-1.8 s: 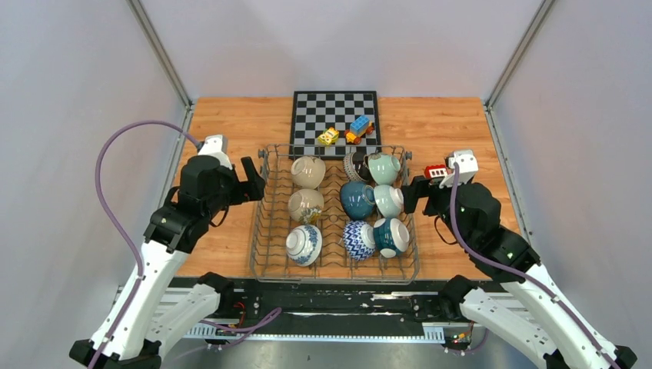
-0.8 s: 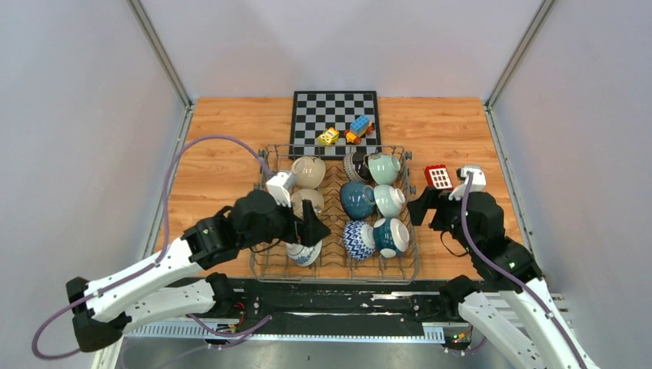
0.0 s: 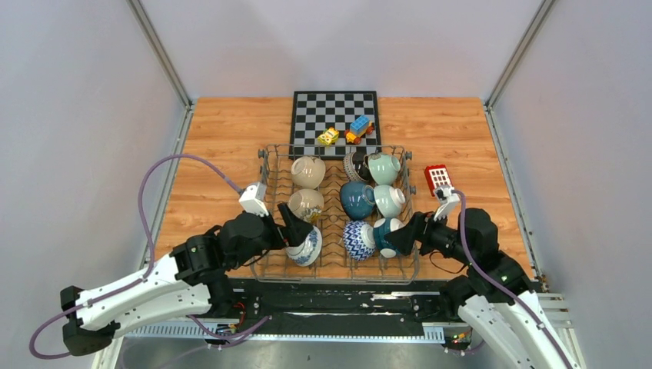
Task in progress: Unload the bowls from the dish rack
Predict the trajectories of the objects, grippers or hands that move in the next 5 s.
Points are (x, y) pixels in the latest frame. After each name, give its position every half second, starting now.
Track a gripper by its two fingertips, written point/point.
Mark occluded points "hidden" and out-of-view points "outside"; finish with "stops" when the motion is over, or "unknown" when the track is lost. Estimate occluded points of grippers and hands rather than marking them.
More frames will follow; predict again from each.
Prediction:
robot's left gripper: (287, 227)/(311, 224) (260, 225)/(287, 224) (248, 226)/(276, 227) (255, 230)/(281, 232) (263, 233)/(287, 235) (270, 236)/(293, 239) (276, 239)/(297, 241) (277, 243)/(297, 244) stops
robot's right gripper: (386, 234)/(403, 230) (351, 250)/(368, 236) (326, 239)/(344, 233) (312, 243)/(330, 240) (309, 242)/(327, 243) (310, 238)/(327, 240) (308, 242)/(323, 244) (304, 244)/(315, 245) (302, 246)/(309, 247) (299, 245)/(303, 245) (295, 244)/(297, 244)

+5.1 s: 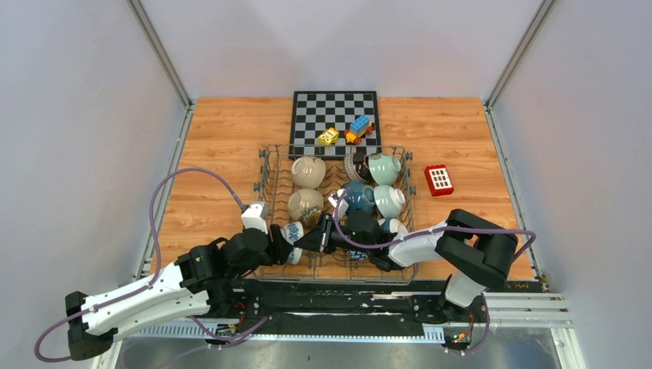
blue floral white bowl: (291, 244) (290, 244) (287, 245) (283, 245) (287, 242) (327, 217) (358, 222) (358, 232) (352, 236) (349, 239) (347, 241)
robot's left gripper: (278, 245)/(292, 246) (273, 242)/(288, 242) (263, 234)/(279, 234) (250, 227)/(272, 226) (237, 219)/(266, 217) (244, 196)/(274, 197) (283, 171)/(314, 187) (300, 187)/(324, 211) (314, 199)/(338, 222) (315, 210)/(335, 230) (324, 219)/(333, 228)
robot's right gripper: (294, 244)/(296, 244) (293, 244)/(293, 244) (290, 246)/(290, 246) (284, 248)/(284, 248) (287, 247)/(287, 247) (331, 231)/(331, 231) (358, 249)/(358, 249) (360, 255)/(360, 255) (357, 257)/(357, 257) (355, 262)/(355, 262) (354, 263)/(354, 263)

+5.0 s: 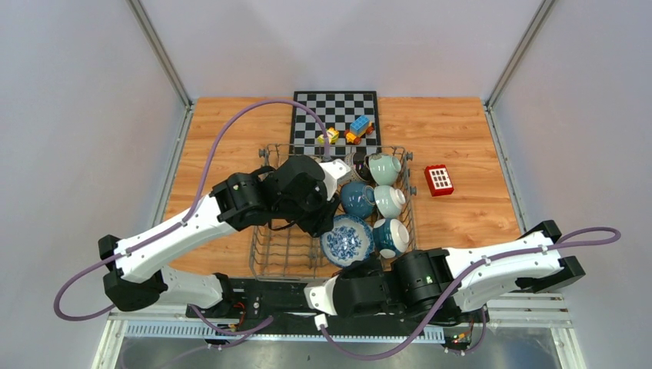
blue floral white bowl: (347, 242) (344, 244) (326, 216) (306, 199) (303, 201) (305, 201) (305, 201) (306, 204) (311, 211) stops
robot's left gripper: (324, 219)/(333, 228) (331, 228)/(331, 228) (322, 216)/(322, 216) (281, 190)/(281, 190) (286, 200)/(286, 200) (284, 202)/(284, 202) (284, 203)/(284, 203) (284, 204)/(284, 204) (274, 203)/(290, 200) (287, 208)/(297, 208) (290, 211)/(293, 211)
robot's right gripper: (354, 263)/(354, 263) (349, 267)/(349, 267) (339, 287)/(337, 255) (363, 182)/(387, 166) (345, 191)/(361, 190) (329, 192)/(343, 190) (325, 197)/(335, 196) (323, 199)/(325, 198) (331, 204)/(331, 204) stops

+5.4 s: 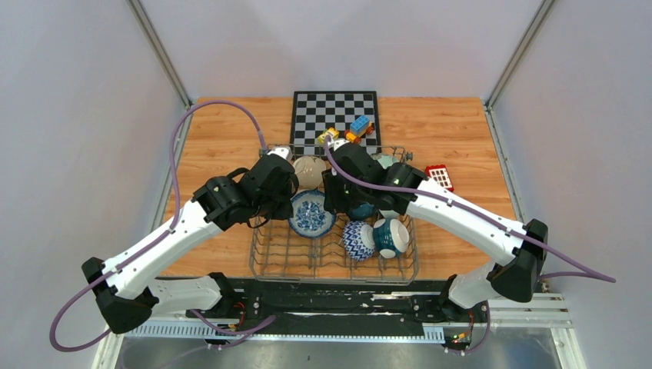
blue floral white bowl: (312, 213) (287, 188) (258, 159) (230, 131) (230, 138) (229, 141) stops
robot's left gripper: (292, 209)/(292, 209) (275, 186)/(275, 186) (232, 138)/(232, 138) (217, 144)/(217, 144) (220, 151)/(220, 151) (217, 152)/(217, 152) (219, 156)/(219, 156) (214, 161)/(224, 146) (215, 135)/(239, 116) (247, 179)/(277, 176) (244, 213)/(271, 207)
robot's right gripper: (324, 207)/(332, 204) (341, 200)/(364, 188) (397, 225)/(420, 213) (402, 229)/(424, 219) (404, 225)/(427, 217) (401, 225)/(424, 216) (401, 224)/(424, 215) (405, 221)/(428, 212) (403, 214)/(424, 205) (356, 213)/(377, 201) (320, 217)/(338, 210)

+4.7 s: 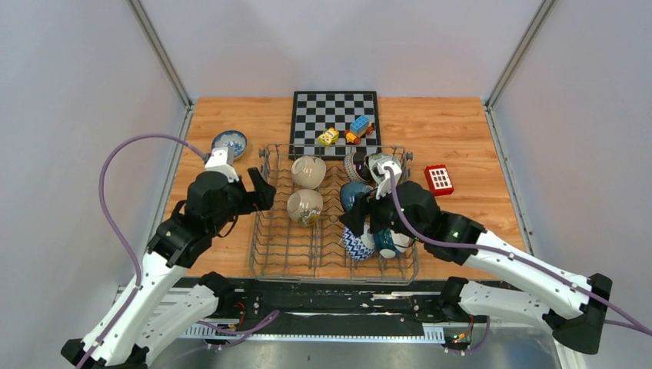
robot's left gripper: (245, 192)/(274, 188) (246, 217)/(272, 212) (244, 226)/(270, 216) (243, 230)/(268, 219) (245, 228)/(269, 218) (273, 210)/(294, 203) (277, 212)/(294, 206) (280, 216)/(292, 212) (279, 216)/(291, 212) (273, 206)/(287, 201) (276, 207)/(288, 203)
robot's right gripper: (340, 217)/(359, 207) (313, 212)/(331, 208) (310, 203)/(329, 203) (307, 202)/(325, 203) (305, 201)/(322, 203) (309, 204)/(325, 206) (307, 204)/(323, 207) (305, 206)/(319, 209) (305, 206)/(319, 209) (307, 199)/(323, 202) (306, 196)/(321, 199)

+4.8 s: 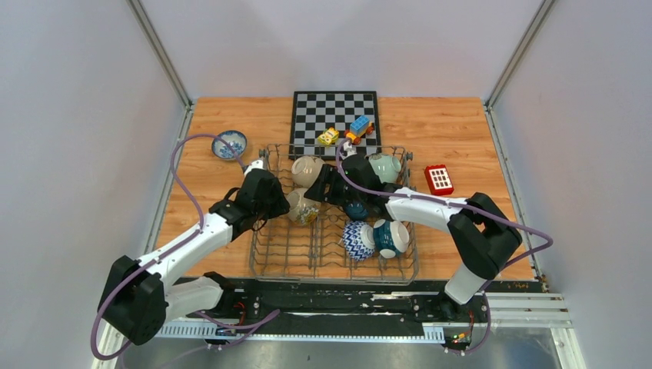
beige bowl with flower motif: (303, 207) (303, 206) (302, 205) (300, 205) (298, 205) (294, 205) (290, 205) (298, 203) (317, 199) (332, 199) (339, 208)
robot's left gripper: (276, 208)/(288, 204) (277, 205)/(289, 202) (277, 205)/(288, 202) (275, 209)/(286, 206) (273, 210)/(284, 207) (269, 210)/(280, 207) (262, 198)/(273, 194) (247, 189)/(263, 183) (232, 180)/(261, 170) (252, 161)/(279, 161) (316, 184)/(343, 200)
robot's right gripper: (305, 194)/(321, 198) (306, 199)/(320, 202) (306, 199)/(316, 201) (301, 199)/(307, 201) (297, 201)/(300, 202) (293, 201)/(294, 201) (288, 201)/(288, 202) (278, 198)/(278, 199) (294, 198)/(295, 198) (341, 217)/(342, 216) (350, 242)/(350, 240)

